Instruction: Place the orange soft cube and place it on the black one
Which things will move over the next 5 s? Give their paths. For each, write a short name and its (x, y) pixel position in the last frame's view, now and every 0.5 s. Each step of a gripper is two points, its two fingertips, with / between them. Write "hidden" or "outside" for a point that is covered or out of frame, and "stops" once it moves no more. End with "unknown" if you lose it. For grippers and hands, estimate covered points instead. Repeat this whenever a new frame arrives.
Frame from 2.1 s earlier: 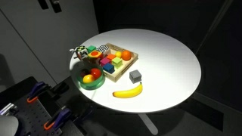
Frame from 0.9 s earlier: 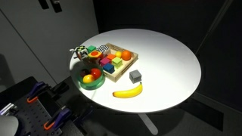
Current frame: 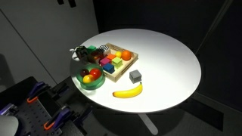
gripper: (73, 7)/(62, 5) (81, 13)/(71, 11) (84, 15)/(74, 13) (84, 16)/(74, 14) (89, 27)/(78, 24) (93, 36)/(82, 33) (96, 42)/(86, 39) (98, 47)/(88, 44) (98, 52)/(88, 48) (98, 55)/(89, 52) (97, 57)/(89, 53)

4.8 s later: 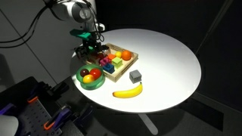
orange soft cube: (96, 57) (96, 57) (95, 56) (95, 55) (94, 54) (89, 51) (84, 48) (79, 45) stops
gripper: (97, 56)/(89, 53) (98, 57)/(89, 54) (97, 57)/(91, 55) (95, 57)/(91, 55) (94, 52)/(91, 50) (89, 46)/(86, 45) (82, 43)/(79, 42) (78, 42)/(75, 42) stops

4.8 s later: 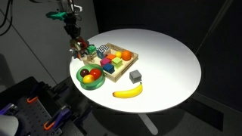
gripper: (77, 42)/(74, 41) (78, 43)/(75, 43) (80, 43)/(73, 41) (82, 42)/(73, 40) (80, 39)/(71, 37) (81, 37)/(72, 34) (84, 33)/(76, 30) (87, 31)/(79, 28) (89, 30)/(81, 27) (84, 29)/(76, 26) (77, 26)/(69, 23)

